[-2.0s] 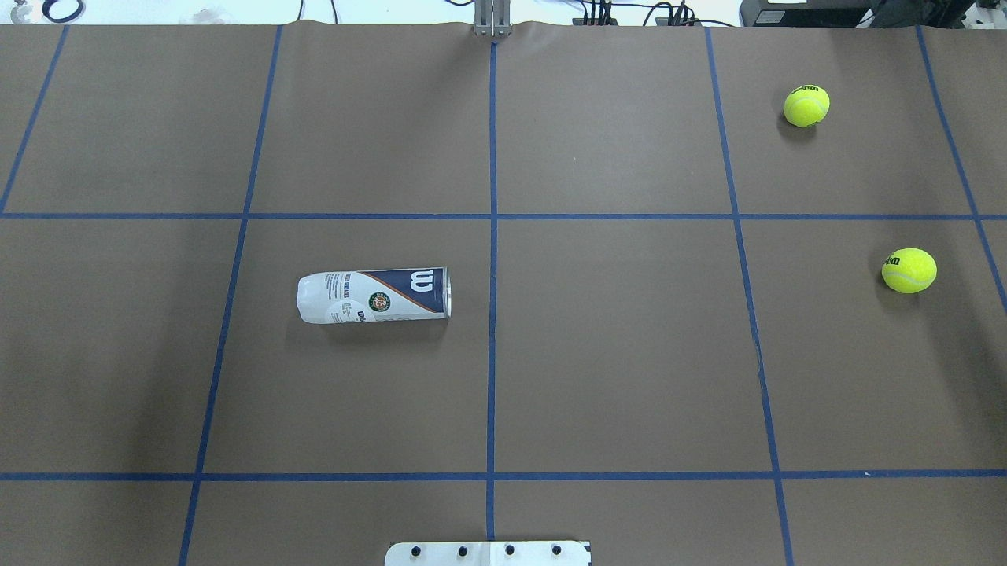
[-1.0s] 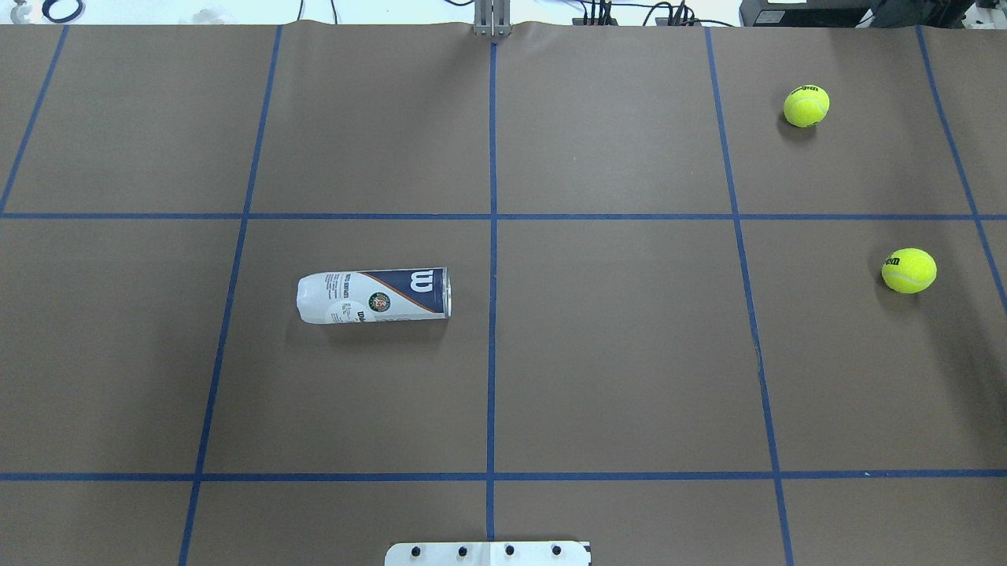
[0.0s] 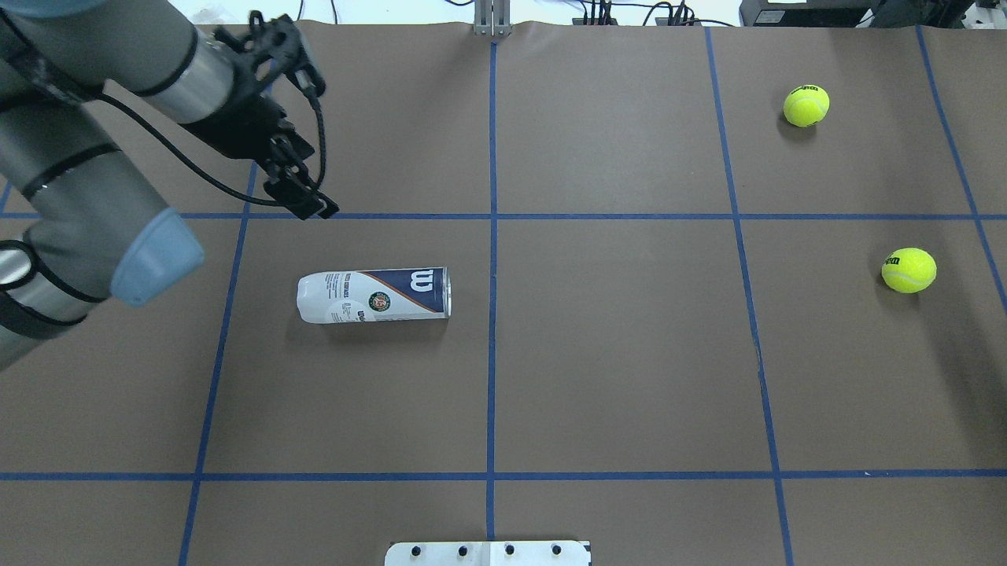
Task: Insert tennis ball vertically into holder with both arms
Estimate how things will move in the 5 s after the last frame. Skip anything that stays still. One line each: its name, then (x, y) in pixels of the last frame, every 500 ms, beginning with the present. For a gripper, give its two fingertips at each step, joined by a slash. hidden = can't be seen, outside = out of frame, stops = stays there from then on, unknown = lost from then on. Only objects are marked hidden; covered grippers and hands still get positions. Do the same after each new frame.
clear tennis ball can: (375, 296) (375, 296) (375, 296) (375, 296) (375, 296) (375, 296) (375, 296) (375, 296) (375, 295) (387, 283) (422, 265)
robot's left gripper: (308, 157)/(329, 210) (406, 206)/(417, 266) (440, 236)/(445, 296) (450, 241)/(454, 300) (451, 252)/(453, 310) (449, 259)/(452, 316) (448, 261)/(450, 318) (447, 265)/(449, 321) (447, 270)/(449, 319) (456, 252)/(458, 300) (491, 209)/(508, 260)

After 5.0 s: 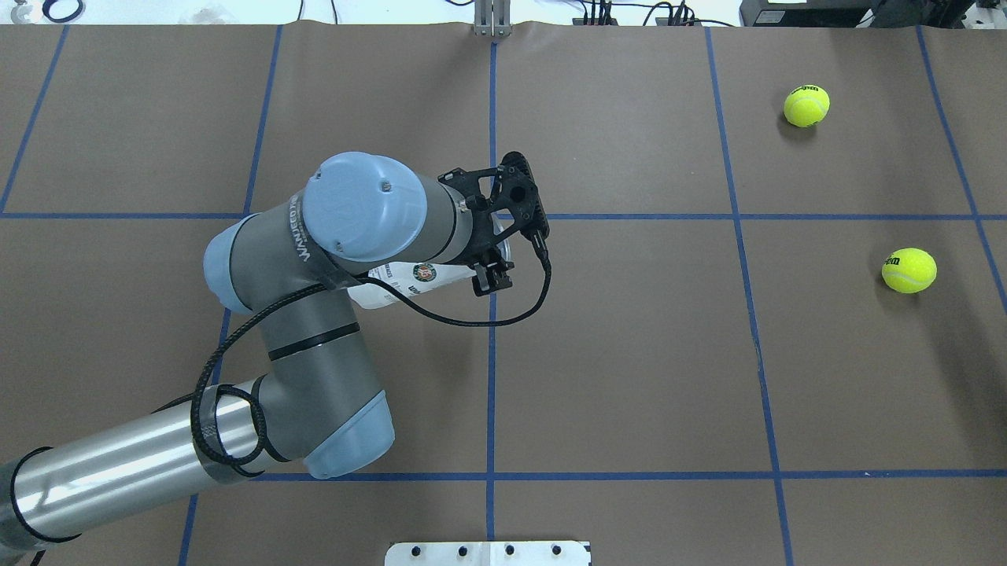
clear tennis ball can: (420, 267) (467, 216) (459, 187) (423, 194) (416, 199) (417, 209) (416, 218) stops
robot's left gripper: (489, 211)/(505, 262) (487, 141)/(526, 186) (434, 111)/(478, 150) (389, 132)/(427, 164) (384, 143)/(422, 174) (389, 154)/(426, 186) (388, 158)/(430, 196) (386, 153)/(433, 195) (376, 114)/(428, 160) (285, 138)/(339, 177) (249, 239)/(293, 273)

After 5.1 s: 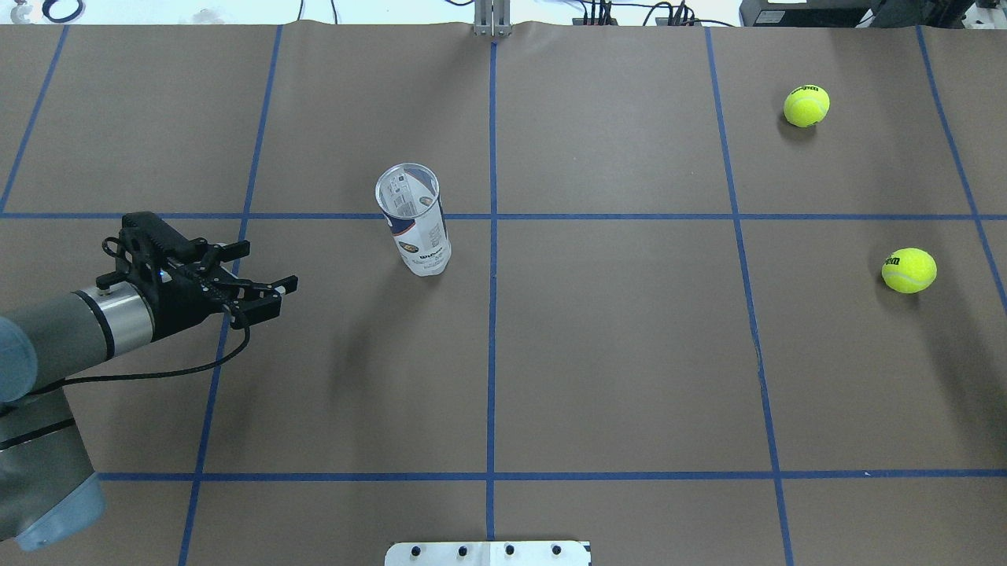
yellow tennis ball: (908, 270) (908, 270) (908, 270) (908, 270) (908, 270) (908, 270) (908, 270) (909, 271) (908, 260) (878, 215) (818, 164)
robot's left gripper: (254, 246)/(298, 279) (311, 233)/(358, 264) (342, 233)/(391, 263) (342, 236)/(391, 266) (340, 238)/(389, 267) (341, 238)/(390, 268) (341, 239)/(389, 268) (339, 239)/(388, 268) (342, 238)/(391, 267) (347, 236)/(395, 267) (377, 234)/(425, 263)
robot's right gripper: outside outside (968, 219)/outside (916, 237)/(972, 231) (896, 251)/(950, 241) (888, 258)/(940, 247) (884, 267)/(936, 256) (884, 271)/(933, 261) (887, 264)/(924, 257) (869, 213)/(904, 210) (797, 153)/(834, 159)

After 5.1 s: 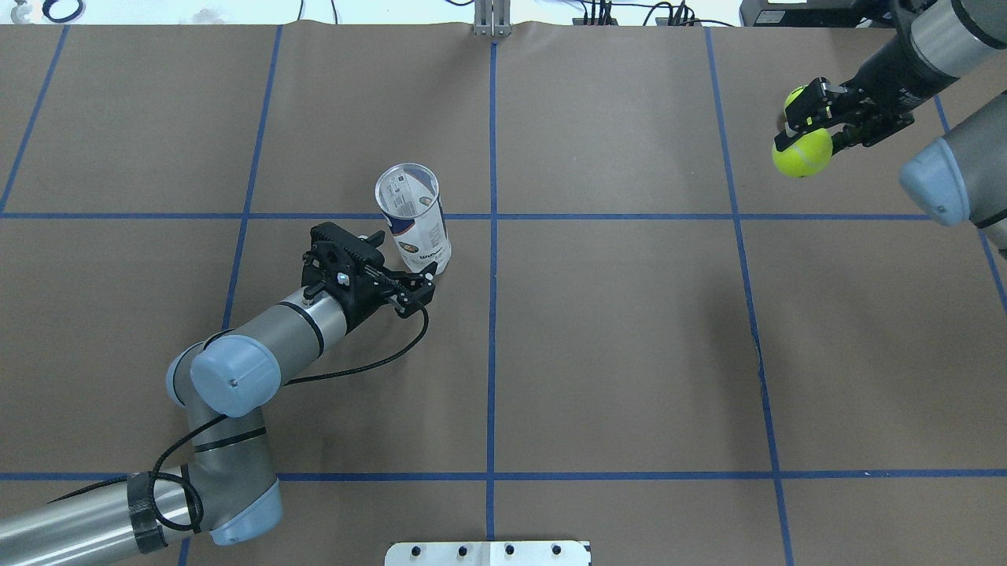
clear tennis ball can: (415, 220) (415, 220) (417, 219) (420, 219) (417, 215) (424, 211) (425, 209) stops
yellow tennis ball: (802, 151) (752, 149) (700, 148) (645, 149) (568, 159) (539, 159) (502, 144) (464, 126) (435, 133) (422, 148) (423, 173)
robot's left gripper: (385, 235)/(433, 264) (391, 236)/(439, 265) (396, 233)/(445, 260) (401, 226)/(450, 254) (399, 220)/(448, 246) (411, 216)/(460, 242) (413, 214)/(458, 238) (416, 213)/(456, 234) stops
robot's right gripper: (780, 145)/(818, 153) (735, 139)/(773, 149) (673, 139)/(714, 155) (618, 137)/(661, 156) (542, 146)/(590, 167) (512, 148)/(561, 169) (462, 130)/(514, 151) (428, 107)/(480, 128) (404, 122)/(455, 140) (395, 140)/(446, 157) (395, 143)/(446, 160)

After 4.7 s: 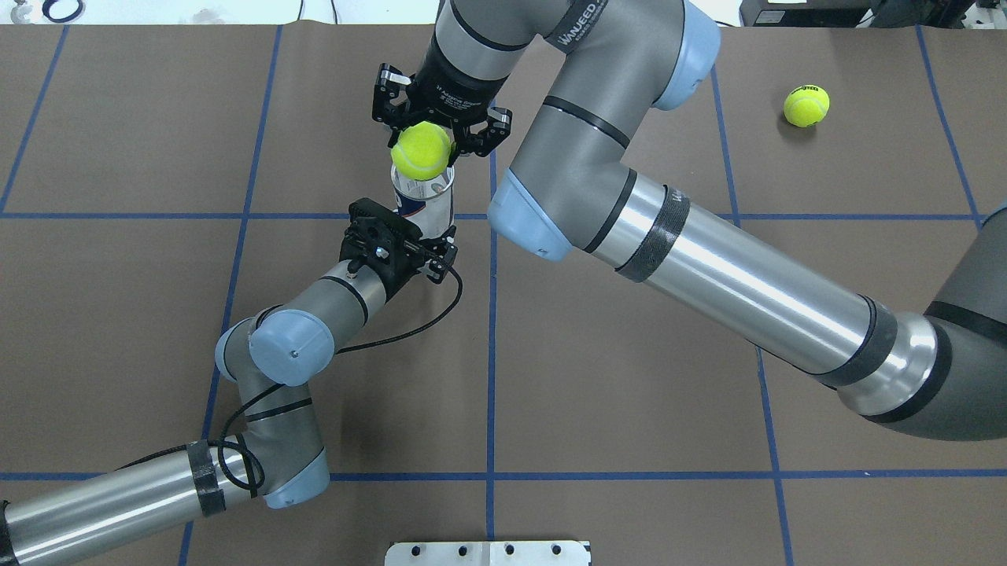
yellow tennis ball: (422, 151) (423, 187) (426, 214) (425, 219) (425, 216) stops
yellow tennis ball: (806, 105) (806, 105) (806, 105) (806, 105) (806, 105) (806, 105) (806, 105) (806, 105) (806, 105) (806, 105) (795, 75)
robot's right gripper: (395, 142)/(445, 158) (388, 137)/(455, 159) (385, 131)/(456, 154) (472, 59)/(540, 80) (655, 36)/(716, 36) (791, 59)/(846, 40) (807, 81)/(858, 58) (796, 109)/(844, 84) (795, 119)/(843, 94) (791, 114)/(834, 91) (786, 81)/(817, 65)

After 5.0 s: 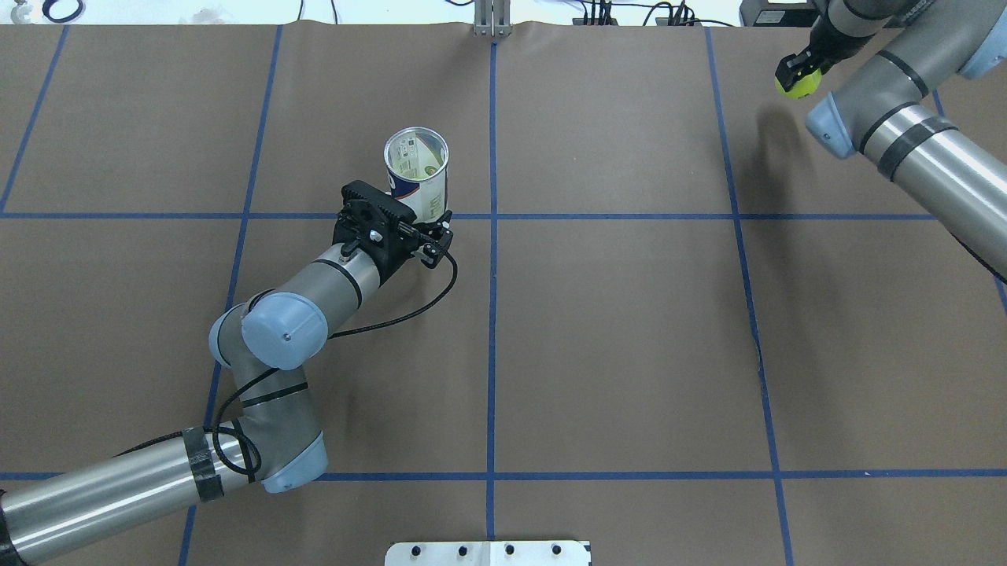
yellow tennis ball: (423, 211) (423, 211) (423, 211) (424, 212) (425, 212) (425, 212) (425, 213) (424, 218) (424, 223) stops
yellow tennis ball: (798, 77) (726, 20) (547, 33) (463, 95) (423, 134) (421, 179) (422, 189) (421, 194) (419, 199) stops
robot's left gripper: (408, 191)/(448, 213) (409, 191)/(448, 213) (409, 192)/(448, 214) (411, 193)/(450, 214) (413, 192)/(452, 214) (412, 193)/(451, 215) (412, 193)/(452, 215) (405, 192)/(455, 220) (406, 197)/(455, 225) (404, 205)/(452, 235) (385, 214)/(433, 244)
robot's right gripper: (786, 83)/(818, 68) (720, 15)/(756, 10) (531, 23)/(575, 37) (419, 87)/(467, 104) (399, 131)/(447, 145) (393, 130)/(447, 145) (384, 122)/(458, 144) stops

